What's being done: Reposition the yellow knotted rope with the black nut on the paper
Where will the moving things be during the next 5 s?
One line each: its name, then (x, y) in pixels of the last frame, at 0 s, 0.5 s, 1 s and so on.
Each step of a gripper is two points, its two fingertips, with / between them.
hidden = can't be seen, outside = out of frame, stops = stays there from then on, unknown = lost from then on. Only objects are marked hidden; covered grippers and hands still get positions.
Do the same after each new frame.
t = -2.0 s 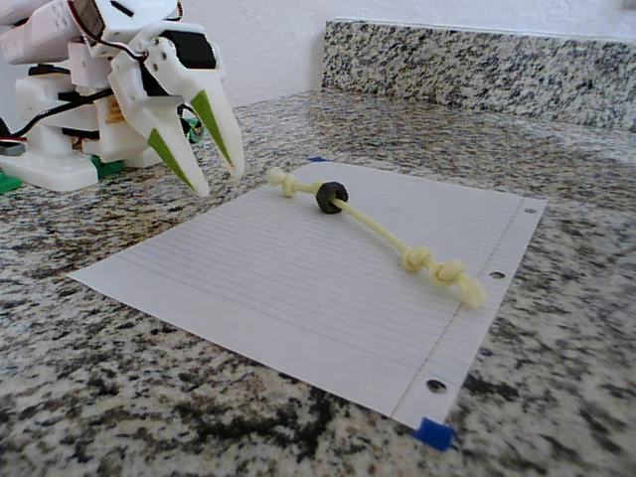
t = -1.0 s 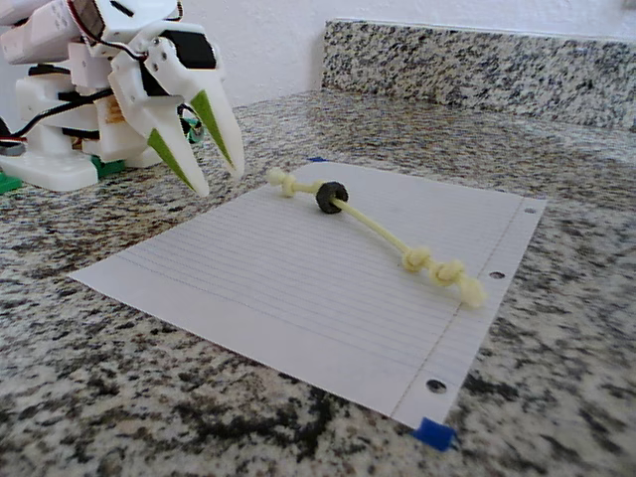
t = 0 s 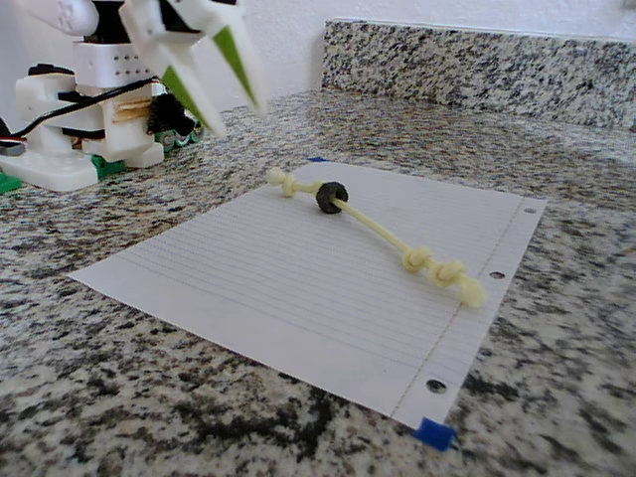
yellow knotted rope: (380, 232) (380, 232) (380, 232) (380, 232) (380, 232) (380, 232) (380, 232) (377, 230) (373, 212) (369, 183) (327, 155)
black nut: (332, 198) (332, 198) (332, 198) (332, 198) (332, 198) (332, 198) (332, 198) (327, 198) (338, 205) (361, 216) (330, 203)
white and green gripper: (222, 137)/(261, 113) (234, 146)/(286, 133) (248, 158)/(294, 147) (261, 171)/(297, 160) (273, 183)/(299, 171) (275, 192)/(300, 179) (277, 200)/(301, 187) (280, 202)/(297, 190) (297, 162)/(310, 150) (323, 93)/(334, 81) outside

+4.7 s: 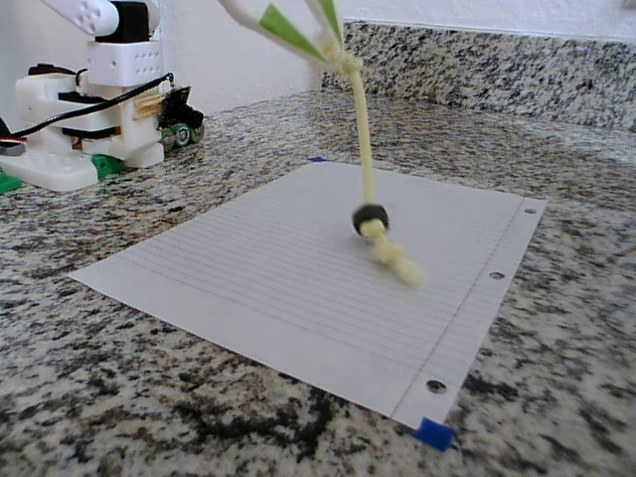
yellow knotted rope: (368, 171) (301, 144) (272, 162) (253, 190) (234, 219) (249, 226) (272, 228) (290, 230) stops
black nut: (370, 221) (303, 191) (271, 200) (248, 220) (224, 240) (229, 242) (241, 239) (250, 237) stops
white and green gripper: (333, 66)/(344, 54) outside outside outside (255, 147)/(270, 136) (271, 135)/(293, 115) (291, 120)/(321, 89) (298, 115)/(335, 78) (256, 150)/(297, 123) (214, 185)/(259, 169) (198, 213)/(243, 203)

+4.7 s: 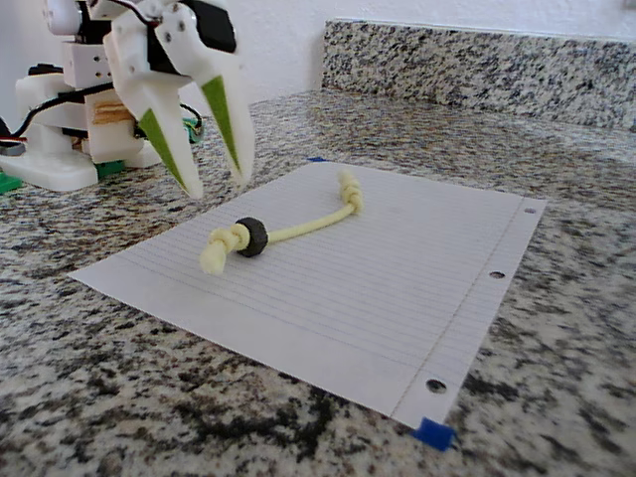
yellow knotted rope: (290, 230) (290, 230) (290, 230) (286, 232) (282, 235) (282, 235) (274, 233) (261, 228) (227, 211) (123, 161) (60, 169)
black nut: (250, 237) (250, 237) (250, 237) (251, 238) (251, 239) (251, 239) (244, 233) (231, 222) (209, 221) (145, 257) (68, 268)
white and green gripper: (198, 199)/(243, 187) (199, 222)/(243, 215) (200, 246)/(243, 242) (202, 254)/(235, 252) (202, 256)/(230, 255) (199, 264)/(238, 265) (182, 249)/(219, 254) (157, 220)/(181, 228) (120, 157)/(134, 167) (49, 5)/(62, 10) (20, 16)/(32, 22)

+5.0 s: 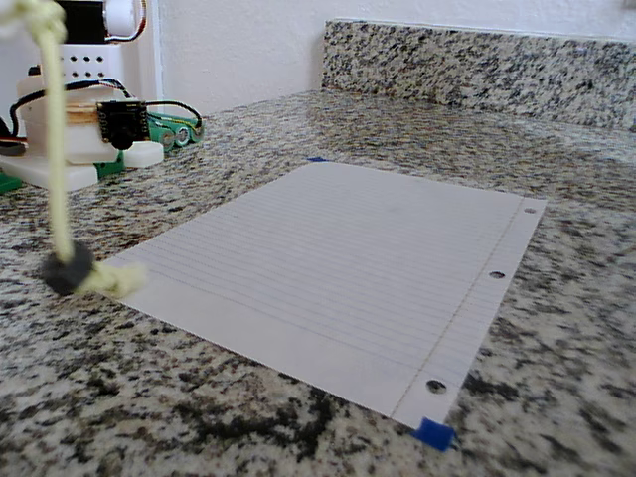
yellow knotted rope: (60, 169) (158, 182) (257, 195) (291, 210) (285, 219) stops
black nut: (68, 268) (158, 253) (249, 238) (286, 232) stops
white and green gripper: (20, 16)/(32, 22) (142, 64)/(154, 65) (265, 111)/(277, 109) (313, 127)/(338, 109) (297, 128)/(336, 95) (262, 138)/(298, 104) (232, 153)/(266, 119) (221, 182)/(252, 160) (220, 186)/(252, 167) (219, 191)/(251, 173) (219, 193)/(250, 176)

